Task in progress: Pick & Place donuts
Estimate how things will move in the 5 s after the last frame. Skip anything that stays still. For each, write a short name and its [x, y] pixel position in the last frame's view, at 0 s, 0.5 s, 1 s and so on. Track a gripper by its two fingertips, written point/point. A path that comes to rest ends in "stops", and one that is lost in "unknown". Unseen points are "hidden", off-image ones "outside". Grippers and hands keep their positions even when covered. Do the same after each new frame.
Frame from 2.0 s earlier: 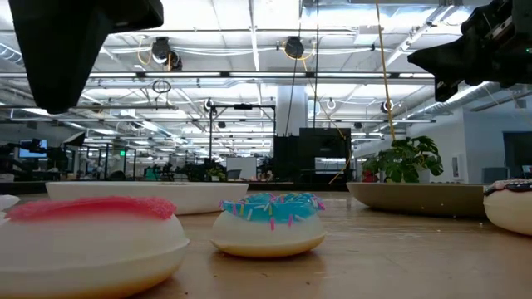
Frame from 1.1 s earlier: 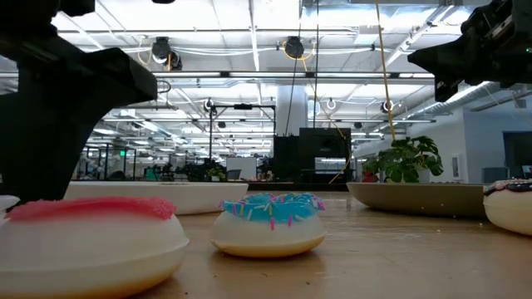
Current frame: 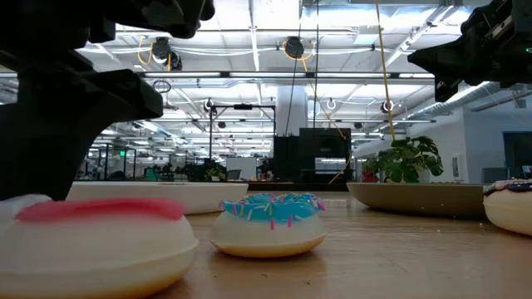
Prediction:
white frosted donut: [10, 223] [32, 93] [78, 45] [114, 7] [128, 44] [203, 82] [206, 70] [158, 51] [125, 100] [137, 122] [132, 133]
robot's left gripper: [9, 262]/outside [61, 125]/outside [146, 27]/outside [139, 31]/outside [136, 70]/[94, 48] [211, 102]/[194, 93] [217, 80]/[202, 65] [164, 68]/[152, 54] [128, 116]/[118, 106] [141, 139]/[130, 133] [141, 143]/[129, 138]

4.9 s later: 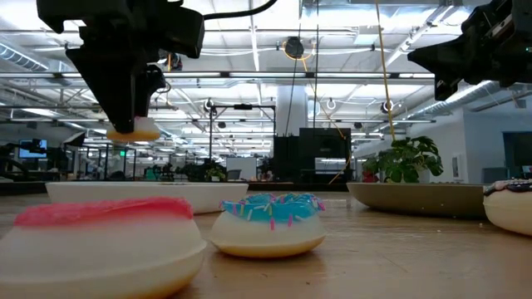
white frosted donut: [134, 129] [123, 149] [113, 170] [111, 174] [111, 174] [112, 174] [115, 174] [118, 174] stops
robot's left gripper: [141, 143]/[129, 138] [135, 155]/[123, 154] [117, 185]/[104, 187] [116, 187]/[105, 190] [116, 187]/[105, 190] [116, 187]/[104, 190] [118, 187]/[107, 189] [121, 187]/[109, 189] [126, 186]/[113, 189] stops

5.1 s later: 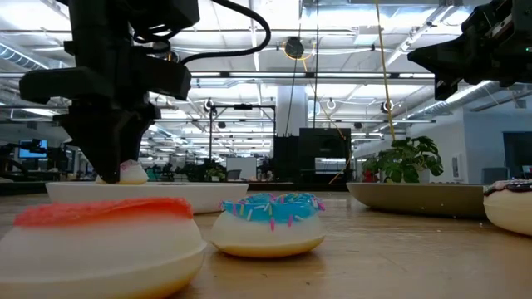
white frosted donut: [121, 173] [116, 174] [115, 174] [112, 182] [110, 189] stops
robot's left gripper: [130, 185]/[113, 189] [125, 186]/[106, 190] [123, 186]/[104, 190] [132, 184]/[108, 191] [195, 108]/[185, 89] [171, 121]/[169, 119] [192, 172]/[192, 172] [198, 172]/[196, 172] [181, 101]/[180, 100] [142, 80]/[141, 79] [169, 93]/[166, 92]

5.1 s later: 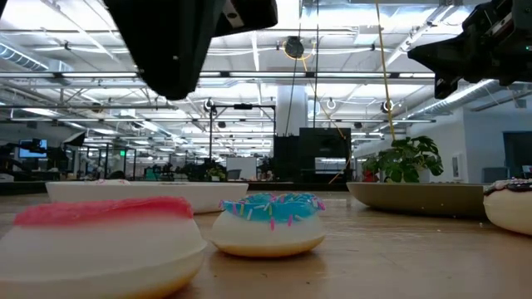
red frosted donut: [100, 251] [100, 251] [100, 251] [100, 251] [100, 251] [108, 245] [145, 116] [181, 18] [207, 51] [218, 97] [160, 90]
robot's left gripper: [176, 93]/[170, 90] [212, 92]/[142, 49] [184, 143]/outside [162, 234]/outside [154, 262]/outside [113, 268]/outside [177, 45]/[146, 13] [182, 37]/[167, 26] [212, 68]/[204, 62] [220, 129]/[211, 125] [163, 114]/[154, 109]

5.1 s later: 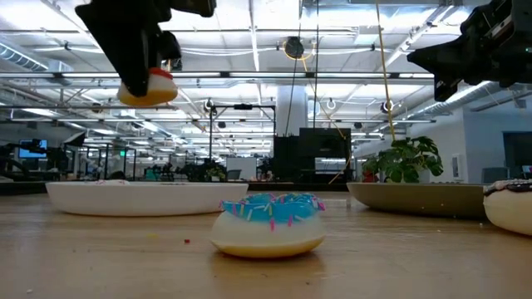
red frosted donut: [148, 88] [164, 94] [163, 114] [158, 138] [154, 153] [153, 153] [152, 154] [149, 157] [146, 161] [148, 172] [151, 186]
robot's left gripper: [157, 107]/[149, 101] [169, 110]/[162, 105] [175, 112]/[170, 107] [150, 162]/[145, 160] [159, 169]/[155, 167] [158, 169]/[154, 167] [161, 169]/[158, 167] [162, 168]/[159, 167] [162, 168]/[159, 167] [148, 196]/[142, 198] [149, 199]/[137, 201]

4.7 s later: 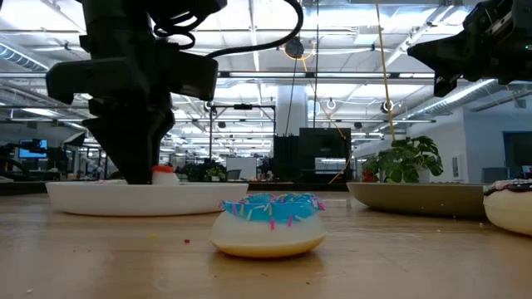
robot's left gripper: [153, 197]/[147, 199] [154, 197]/[139, 201] [204, 145]/[195, 137] [283, 74]/[281, 63] [338, 96]/[338, 96] [316, 107]/[316, 106] [317, 106]/[317, 104] [330, 92]/[330, 89] [344, 76]/[345, 71] [377, 27]/[374, 1] [339, 174]/[301, 169]

